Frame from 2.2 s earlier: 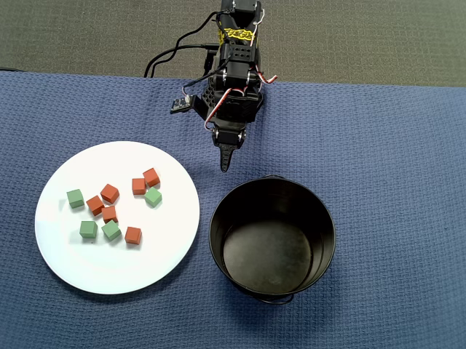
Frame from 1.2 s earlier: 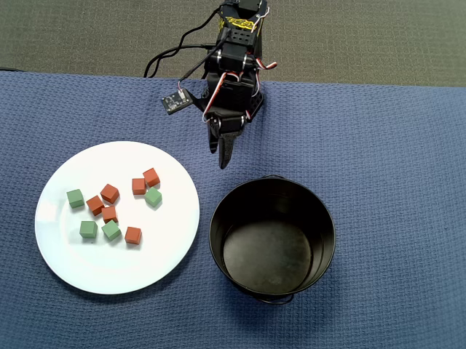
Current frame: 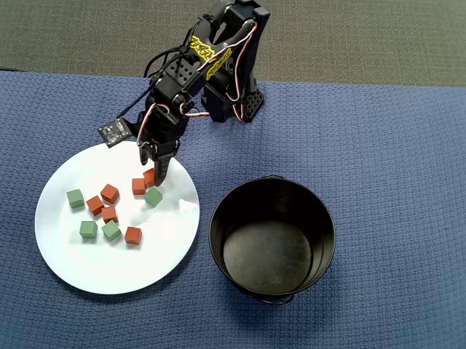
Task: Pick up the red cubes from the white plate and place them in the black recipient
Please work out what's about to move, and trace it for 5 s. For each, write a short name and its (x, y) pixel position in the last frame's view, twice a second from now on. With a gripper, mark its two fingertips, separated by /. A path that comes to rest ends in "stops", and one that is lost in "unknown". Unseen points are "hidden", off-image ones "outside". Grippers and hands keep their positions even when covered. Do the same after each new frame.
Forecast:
red cube: (151, 177) (149, 175) (147, 174) (144, 170) (165, 169) (237, 208) (286, 238) (301, 244) stops
gripper: (144, 169)/(151, 180) (139, 171)/(146, 181) (143, 170)/(150, 179) (142, 172)/(143, 173) (148, 162)/(149, 163) (242, 193)/(243, 195) (229, 194)/(241, 212) (121, 170)/(126, 190) (98, 169)/(109, 187) (100, 178)/(112, 195) (116, 182)/(128, 198)

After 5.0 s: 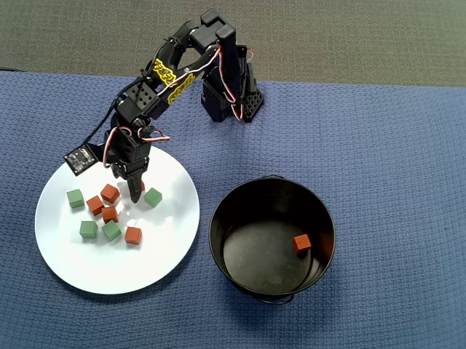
red cube: (136, 185) (135, 183) (133, 181) (136, 184) (196, 203) (275, 240) (280, 243) (285, 247) stops
gripper: (116, 182)/(128, 198) (122, 181)/(132, 195) (125, 179)/(129, 185) (119, 182)/(120, 184) (197, 198)/(198, 200) (245, 206)/(254, 221) (119, 191)/(132, 207) (98, 187)/(114, 200) (92, 186)/(108, 199) (93, 190)/(103, 198) (94, 190)/(95, 192)

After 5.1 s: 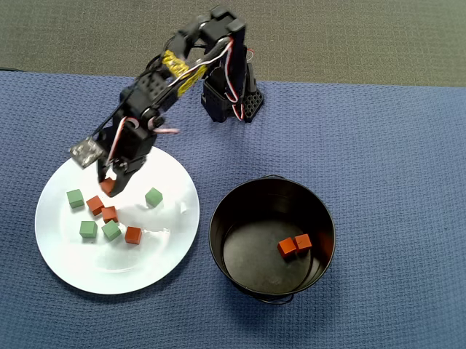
red cube: (287, 248) (287, 248) (301, 260) (301, 264) (301, 267) stops
red cube: (108, 187) (208, 192) (260, 223) (258, 222) (255, 220) stops
red cube: (133, 235) (133, 235) (133, 235) (133, 235) (133, 235) (133, 235) hidden (133, 236) (139, 236) (143, 237) (144, 237)
gripper: (100, 189)/(102, 191) (198, 192)/(199, 194) (252, 205)/(269, 218) (133, 202)/(140, 215) (116, 219)/(130, 230) (114, 237)/(127, 248) (115, 250)/(127, 259) (120, 247)/(133, 256) (130, 245)/(143, 253) (137, 242)/(150, 250) (138, 242)/(152, 250)

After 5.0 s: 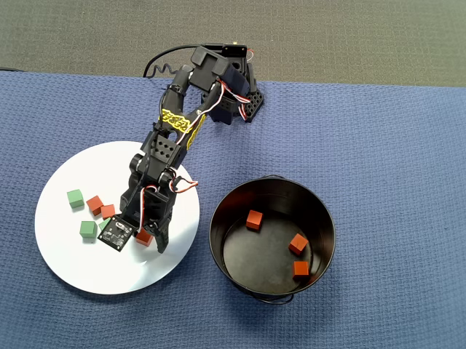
red cube: (144, 237) (144, 237) (142, 238) (157, 226) (233, 242) (287, 253) (287, 249) stops
gripper: (138, 242)/(152, 250) (139, 240)/(151, 247) (138, 240)/(140, 241) (145, 228)/(147, 230) (242, 230)/(243, 231) (221, 220)/(234, 237) (106, 207)/(114, 224) (107, 180)/(104, 189) (123, 196)/(120, 207) (141, 202)/(146, 214) (133, 204)/(138, 216)

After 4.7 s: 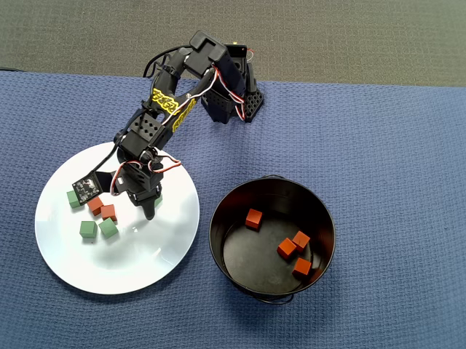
red cube: (253, 219) (253, 219) (253, 219) (253, 219) (253, 219) (253, 219) (253, 219) (252, 220) (248, 223) (243, 227) (243, 227)
red cube: (287, 249) (287, 249) (287, 249) (287, 249) (287, 249) (287, 249) (287, 249) (288, 253) (289, 259) stops
red cube: (108, 213) (108, 213) (108, 213) (108, 212) (108, 211) (106, 202) (135, 205) (219, 225) (270, 221) (272, 217) (272, 217)
gripper: (141, 201)/(146, 212) (123, 206)/(128, 218) (119, 207)/(124, 219) (110, 208)/(115, 220) (105, 207)/(107, 215) (105, 205)/(106, 208) (109, 189)/(109, 191) (238, 224)/(239, 225) (187, 214)/(191, 230) (100, 180)/(98, 196) (95, 185)/(106, 201)

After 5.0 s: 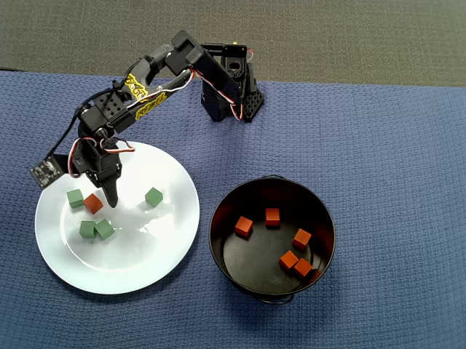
red cube: (92, 204) (92, 204) (88, 204) (80, 204) (79, 204) (80, 202) (81, 200) (81, 199) (81, 198) (83, 194) (105, 188)
green cube: (75, 198) (75, 198) (71, 200) (65, 201) stops
gripper: (95, 185)/(106, 201) (89, 188)/(102, 202) (80, 193)/(91, 206) (78, 194)/(82, 198) (71, 197)/(79, 208) (70, 199)/(76, 210) (70, 198)/(72, 203) (75, 198)/(82, 209) (78, 198)/(83, 206) (79, 198)/(80, 200) (95, 187)/(96, 189)

